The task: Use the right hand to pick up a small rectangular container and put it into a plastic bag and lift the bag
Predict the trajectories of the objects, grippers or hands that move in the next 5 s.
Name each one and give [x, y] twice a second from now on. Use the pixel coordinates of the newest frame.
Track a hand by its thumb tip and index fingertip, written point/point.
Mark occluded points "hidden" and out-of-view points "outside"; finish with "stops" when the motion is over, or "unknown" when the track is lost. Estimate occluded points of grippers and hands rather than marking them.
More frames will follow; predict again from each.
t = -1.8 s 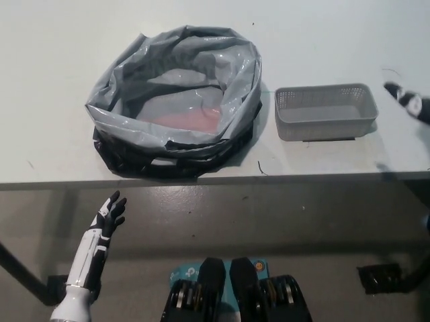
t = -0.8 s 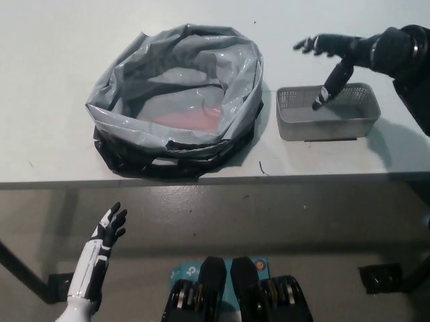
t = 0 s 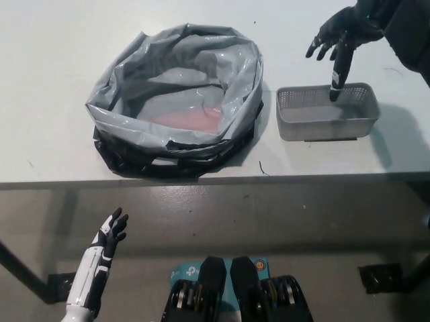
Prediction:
small gray rectangular basket: [327, 112] [327, 112] [325, 109] [321, 101] [320, 100] [320, 100] [320, 100] [320, 100] [321, 99] [323, 97] [321, 89]
left robot hand: [114, 235]/[120, 208] [114, 238]/[121, 209] [113, 246]/[120, 214] [114, 241]/[121, 208] [116, 238]/[122, 205] [116, 238]/[123, 205] [117, 240]/[124, 205] [119, 243]/[124, 207] [121, 247]/[125, 210] [123, 246]/[127, 208] [126, 244]/[129, 206]
right robot hand: [333, 100]/[307, 56] [333, 119]/[309, 77] [322, 138]/[300, 93] [316, 122]/[297, 72] [310, 90]/[290, 38] [321, 102]/[301, 52] [331, 105]/[314, 55] [329, 112]/[312, 62] [328, 124]/[312, 74] [330, 122]/[314, 73] [316, 107]/[324, 66]

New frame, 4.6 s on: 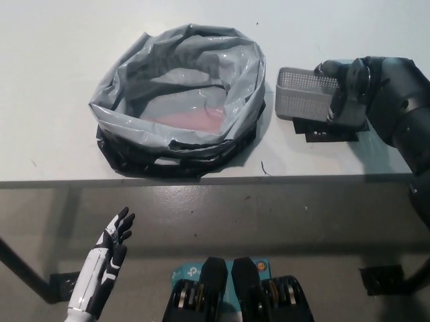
small gray rectangular basket: [323, 97] [320, 87] [320, 87] [319, 71] [309, 3] [231, 19] [181, 49] [178, 80] [180, 89] [180, 99] [180, 99]
left robot hand: [123, 245]/[127, 207] [126, 243]/[129, 206] [131, 241]/[131, 203] [132, 240]/[131, 201] [132, 242]/[131, 203] [133, 244]/[131, 205] [135, 245]/[133, 206] [137, 242]/[135, 203] [138, 237]/[136, 198] [136, 234]/[136, 195] [135, 235]/[136, 197]
right robot hand: [330, 121]/[315, 73] [312, 103]/[327, 64] [308, 105]/[327, 84] [302, 86]/[325, 58] [306, 0]/[319, 0] [220, 25]/[238, 3] [167, 61]/[184, 27] [170, 96]/[176, 57] [178, 99]/[177, 44] [180, 76]/[183, 16] [199, 47]/[207, 0]

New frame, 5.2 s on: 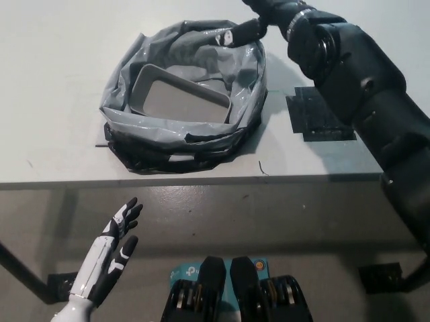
small gray rectangular basket: [180, 99] [180, 99] [180, 99] [180, 99] [179, 101] [184, 108] [194, 92] hidden hidden hidden hidden
gray and black plastic bag: [183, 97] [183, 97] [183, 97] [183, 97] [182, 98] [192, 106] [196, 83] [156, 8] [146, 1] [173, 4] [168, 25]
left robot hand: [135, 235]/[136, 198] [136, 244]/[136, 207] [137, 245]/[136, 207] [138, 245]/[136, 206] [140, 244]/[136, 205] [141, 241]/[138, 201] [140, 233]/[139, 194] [140, 233]/[139, 194] [142, 230]/[141, 192] [151, 231]/[145, 192] [158, 237]/[150, 197]
right robot hand: [211, 41]/[222, 0] [236, 74]/[248, 13] [235, 79]/[256, 28] [233, 63]/[261, 43] [233, 68]/[262, 60] [252, 72]/[274, 59] [243, 23]/[266, 7] outside outside outside outside

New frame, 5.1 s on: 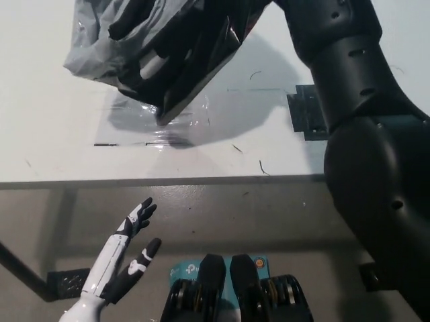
small gray rectangular basket: hidden hidden [176, 103] [194, 109] [195, 108] stops
gray and black plastic bag: [165, 30] [161, 65] [167, 89] [188, 95] [195, 93] stops
left robot hand: [159, 239]/[151, 198] [165, 251]/[155, 209] [168, 252]/[157, 211] [167, 251]/[157, 209] [163, 249]/[155, 207] [157, 235]/[153, 195] [154, 211]/[158, 172] [158, 199]/[159, 163] [164, 208]/[159, 174] [160, 245]/[153, 211] [158, 264]/[150, 232]
right robot hand: outside [191, 0]/[212, 0] [184, 24]/[210, 9] [229, 41]/[245, 7] [254, 30]/[282, 0] outside outside [325, 20]/[386, 0] [344, 116]/[404, 38] [328, 228]/[387, 140] [303, 278]/[346, 210]

